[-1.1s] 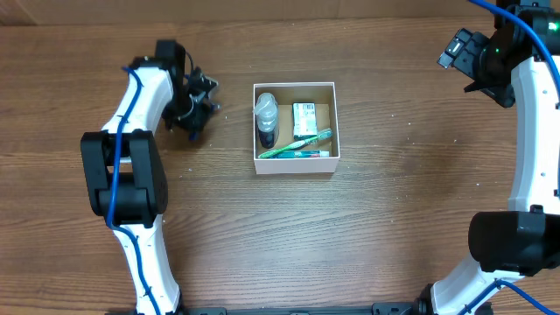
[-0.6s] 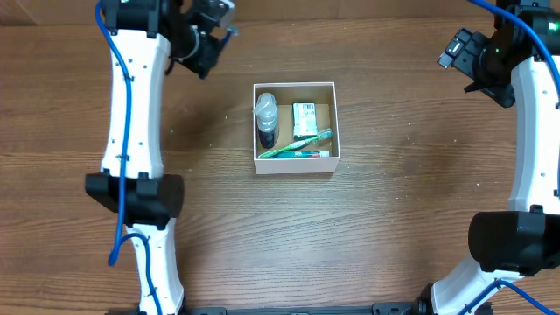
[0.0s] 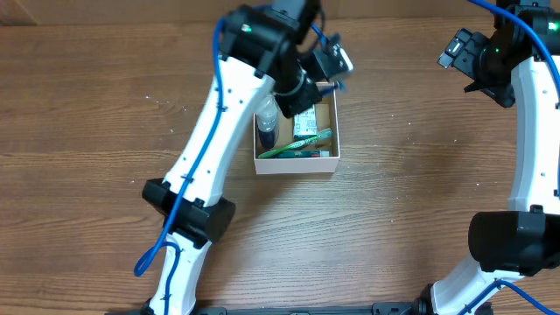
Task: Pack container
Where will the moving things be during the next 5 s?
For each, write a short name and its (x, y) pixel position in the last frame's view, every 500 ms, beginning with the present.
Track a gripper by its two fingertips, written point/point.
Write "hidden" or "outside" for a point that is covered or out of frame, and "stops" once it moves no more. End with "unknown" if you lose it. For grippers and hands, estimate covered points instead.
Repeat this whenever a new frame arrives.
blue razor: (324, 91) (306, 139) hidden (299, 156) stops
robot's left gripper: (305, 105)/(306, 106) (295, 142)/(295, 143) (289, 142)/(295, 159) (300, 126)/(305, 143) (281, 65)/(311, 106) (264, 62)/(306, 100) (199, 47)/(251, 68) (126, 45)/(195, 72) (146, 134)/(203, 147) (156, 173)/(205, 179) (153, 187)/(199, 187)

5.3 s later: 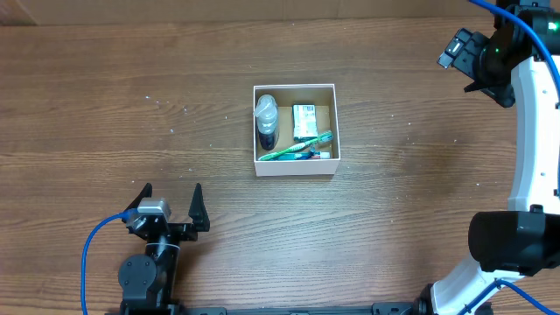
robot's right gripper: (448, 64)/(492, 91) (448, 64)/(492, 91) (448, 64)/(492, 90) (465, 105)/(520, 135) (462, 133)/(514, 144) (435, 156)/(482, 157) (417, 168)/(461, 169) (408, 175)/(451, 177) stops

